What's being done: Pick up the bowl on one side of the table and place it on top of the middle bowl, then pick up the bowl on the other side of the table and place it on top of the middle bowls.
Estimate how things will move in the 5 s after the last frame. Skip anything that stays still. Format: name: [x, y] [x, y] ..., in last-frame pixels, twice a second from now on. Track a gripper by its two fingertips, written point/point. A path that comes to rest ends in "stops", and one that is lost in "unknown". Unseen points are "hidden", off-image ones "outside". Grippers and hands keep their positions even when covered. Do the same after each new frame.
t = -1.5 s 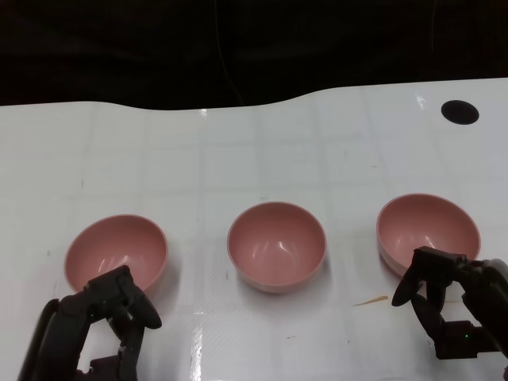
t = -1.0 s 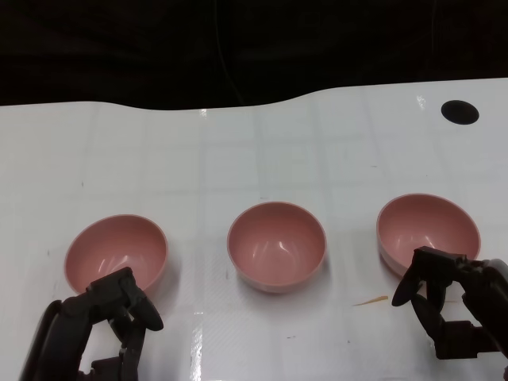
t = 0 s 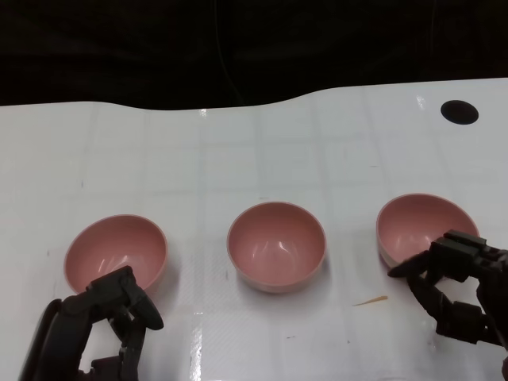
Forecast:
pink bowl: [428, 238] [428, 238] [428, 238] [428, 238] [430, 236] [432, 231] [431, 226] [429, 223] [426, 225] [423, 224] [417, 223]
right gripper: [410, 277]/[389, 274] [414, 297]/[394, 256] [418, 317]/[399, 237] [418, 322]/[399, 230] [416, 310]/[396, 230] [414, 298]/[396, 230] [411, 289]/[394, 232] [407, 283]/[393, 236] [405, 282]/[395, 241] [405, 275]/[400, 244] [401, 274]/[399, 246]

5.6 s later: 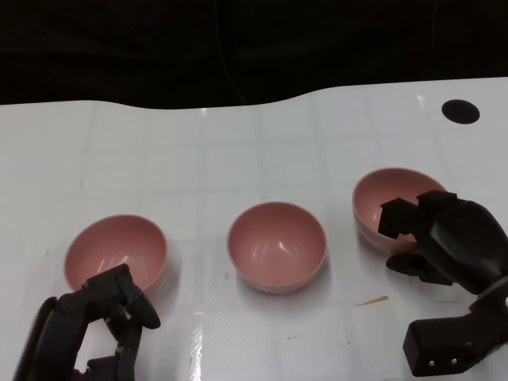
pink bowl: [402, 212] [397, 199] [358, 183] [318, 166] [267, 173] [264, 201] [261, 228] [265, 233] [272, 232] [278, 231] [278, 233]
right gripper: [387, 263]/[387, 236] [383, 252]/[382, 225] [352, 240]/[349, 213] [321, 228]/[316, 201] [277, 241]/[269, 217] [278, 266]/[268, 245] [279, 292]/[266, 273] [283, 295]/[270, 278] [289, 292]/[275, 277] [294, 290]/[280, 275] [293, 291]/[279, 276]

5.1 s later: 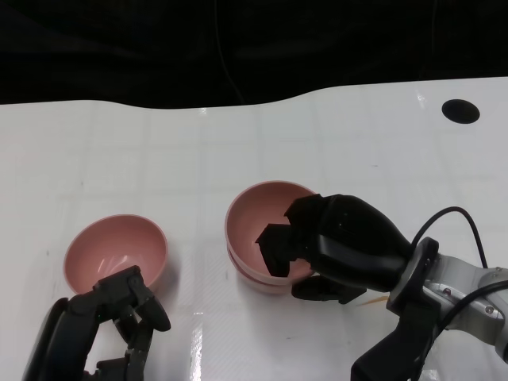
pink bowl: [278, 233] [287, 233] [286, 236] [284, 239] [284, 240] [284, 234] [274, 229] [271, 226] [268, 217] stops
pink bowl: [276, 248] [276, 248] [278, 246] [280, 244] [281, 242] [282, 238] [275, 234] [272, 231] [268, 225] stops
right gripper: [293, 291]/[279, 276] [299, 288]/[287, 272] [298, 292]/[285, 276] [298, 295]/[284, 280] [296, 298]/[280, 281] [292, 299]/[263, 271] [292, 306]/[248, 258] [294, 302]/[247, 251] [302, 289]/[255, 230] [334, 276]/[291, 207] [379, 285]/[347, 209]

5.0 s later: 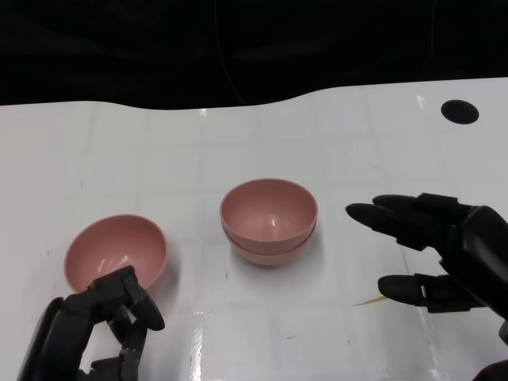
left gripper: [114, 313]/[160, 329] [107, 312]/[154, 327] [100, 310]/[147, 321] [129, 314]/[157, 303] [143, 327]/[156, 272] [134, 327]/[146, 245] [130, 318]/[140, 230] [131, 319]/[140, 239] [136, 316]/[144, 237] [140, 329]/[144, 253] [146, 329]/[149, 258]
right gripper: [379, 285]/[347, 209] [382, 269]/[364, 225] [398, 292]/[381, 291] [405, 303]/[391, 321] [405, 307]/[392, 326] [402, 310]/[389, 329] [397, 312]/[385, 331] [392, 314]/[379, 334] [391, 316]/[378, 336] [387, 317]/[374, 338] [386, 319]/[372, 340]

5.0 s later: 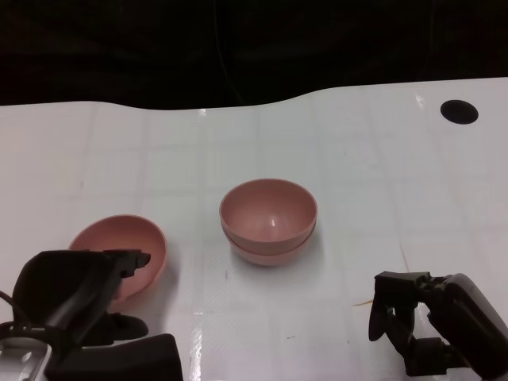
pink bowl: [116, 261] [116, 261] [114, 261] [112, 262] [111, 261] [112, 259] [113, 253] [116, 252] [113, 250] [113, 232] [133, 194]
left gripper: [146, 329]/[149, 258] [144, 325]/[149, 257] [142, 324]/[148, 260] [141, 327]/[146, 265] [143, 325]/[150, 267] [144, 318]/[153, 267] [141, 302]/[152, 263] [141, 301]/[145, 272] [136, 297]/[138, 267] [132, 280]/[137, 245] [151, 249]/[157, 214]

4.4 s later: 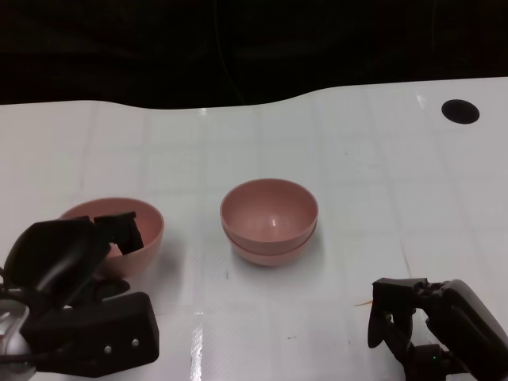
pink bowl: [109, 240] [129, 201] [149, 163] [208, 158] [245, 164] [261, 168] [268, 171] [271, 175] [264, 183] [254, 195] [248, 201]
left gripper: [129, 286]/[133, 252] [147, 255]/[153, 221] [166, 225]/[172, 190] [214, 222]/[226, 192] [244, 227]/[260, 197] [259, 230]/[276, 202] [268, 233]/[282, 210] [270, 236]/[285, 213] [264, 243]/[279, 220] [254, 252]/[267, 231] [250, 257]/[261, 235]
right gripper: [386, 326]/[371, 347] [385, 326]/[371, 347] [384, 326]/[371, 347] [376, 326]/[362, 348] [367, 327]/[353, 349] [362, 328]/[347, 350] [359, 330]/[344, 352] [358, 331]/[344, 353] stops

